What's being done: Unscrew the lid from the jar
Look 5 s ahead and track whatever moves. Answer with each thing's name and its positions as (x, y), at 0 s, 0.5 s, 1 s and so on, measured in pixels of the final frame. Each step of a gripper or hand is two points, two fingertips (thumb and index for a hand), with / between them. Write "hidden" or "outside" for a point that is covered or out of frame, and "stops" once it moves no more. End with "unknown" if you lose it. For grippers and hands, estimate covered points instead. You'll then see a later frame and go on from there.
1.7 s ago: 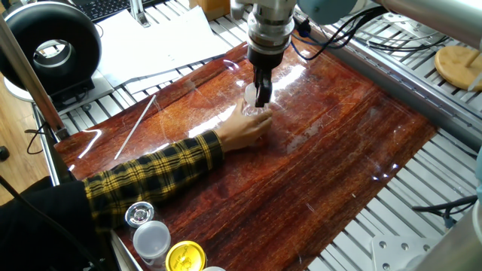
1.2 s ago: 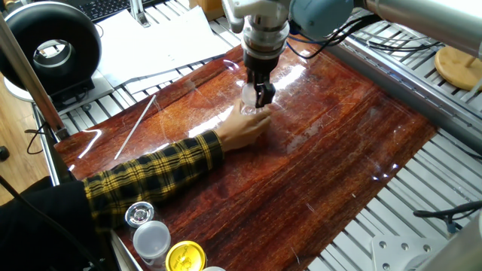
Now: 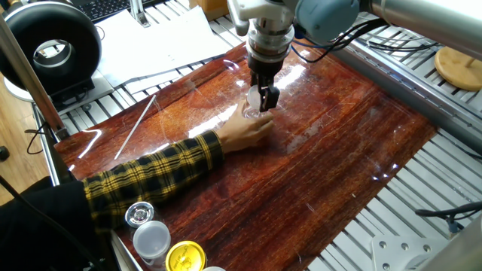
gripper: (263, 109)/(255, 87) (265, 111)/(261, 90) (261, 112)/(267, 93) (253, 110)/(268, 95) (256, 105)/(273, 93) (256, 103)/(273, 93) (258, 101)/(267, 96) (257, 96)/(261, 94) stops

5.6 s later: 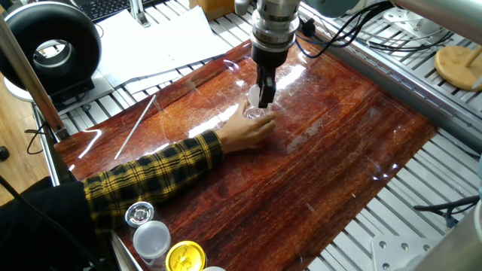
gripper: (261, 98)/(261, 96) (260, 99)/(259, 98) (262, 107)/(254, 92) (270, 109)/(256, 87) (274, 109)/(262, 87) (268, 106)/(267, 85) (258, 104)/(268, 86) (252, 105)/(267, 89) (253, 103)/(269, 88) (254, 103)/(270, 90) (256, 104)/(270, 93)

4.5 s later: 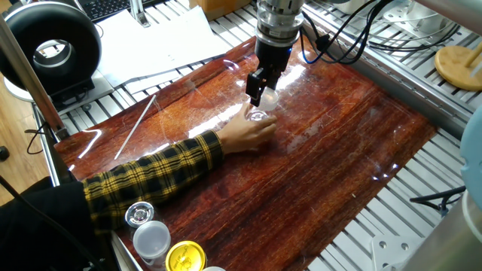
gripper: (254, 103)/(269, 89) (255, 104)/(271, 91) (257, 103)/(267, 94) (256, 100)/(263, 93) (258, 101)/(262, 92) (263, 102)/(262, 91) (260, 104)/(255, 93) (262, 108)/(250, 90) (267, 109)/(256, 87) (263, 111)/(262, 89) (258, 108)/(268, 90)

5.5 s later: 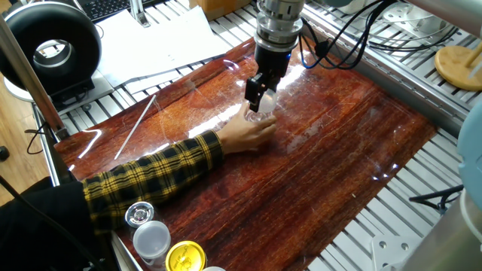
clear plastic jar with translucent lid: (260, 113) (260, 112) (259, 112) (257, 110) (255, 109) (252, 107) (251, 107) (252, 108) (255, 108) (256, 110) (258, 111)
human hand: (246, 103)/(276, 117) (246, 103)/(275, 117) (245, 102)/(274, 116) (243, 101)/(273, 114) (241, 99)/(272, 114) (238, 97)/(269, 111) (237, 97)/(268, 112) (239, 99)/(269, 113) (242, 100)/(270, 115) (242, 101)/(271, 116) (246, 102)/(273, 117)
gripper: (253, 108)/(269, 95) (254, 106)/(271, 94) (258, 104)/(268, 96) (255, 101)/(262, 95) (257, 103)/(260, 95) (257, 101)/(254, 92) (254, 99)/(246, 86) (257, 101)/(245, 84) (265, 104)/(250, 83) (273, 108)/(265, 86) (265, 111)/(271, 92)

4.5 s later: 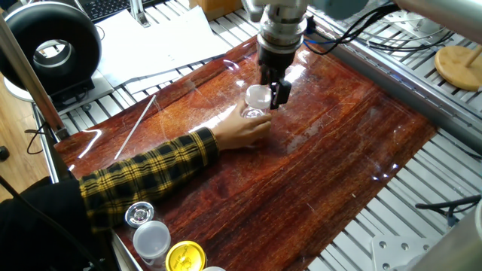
human hand: (242, 101)/(271, 116) (246, 102)/(273, 117) (246, 102)/(274, 118) (247, 102)/(275, 118) (247, 102)/(276, 117) (245, 100)/(276, 114) (242, 99)/(276, 114) (240, 98)/(276, 114) (241, 97)/(276, 113) (240, 93)/(282, 111) (240, 94)/(280, 111)
gripper: (273, 108)/(265, 86) (265, 110)/(271, 92) (256, 108)/(270, 93) (255, 107)/(271, 95) (257, 106)/(269, 97) (259, 101)/(268, 93) (256, 103)/(261, 92) (259, 105)/(257, 92) (261, 103)/(256, 90) (260, 102)/(253, 90) (258, 101)/(249, 89)

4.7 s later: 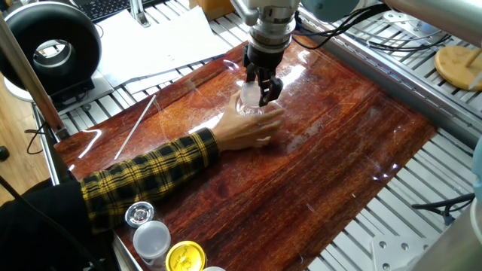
human hand: (240, 92)/(283, 111) (240, 95)/(278, 111) (240, 98)/(273, 112) (241, 100)/(271, 112) (243, 101)/(272, 113) (243, 101)/(271, 114) (243, 101)/(271, 114) (242, 100)/(270, 112) (238, 98)/(268, 110) stops
gripper: (260, 102)/(252, 90) (258, 101)/(249, 89) (258, 102)/(249, 89) (262, 107)/(256, 88) (263, 108)/(260, 88) (261, 110)/(263, 91) (258, 109)/(265, 92) (254, 106)/(264, 91) (252, 101)/(259, 91) (247, 102)/(250, 90) (251, 104)/(249, 91)

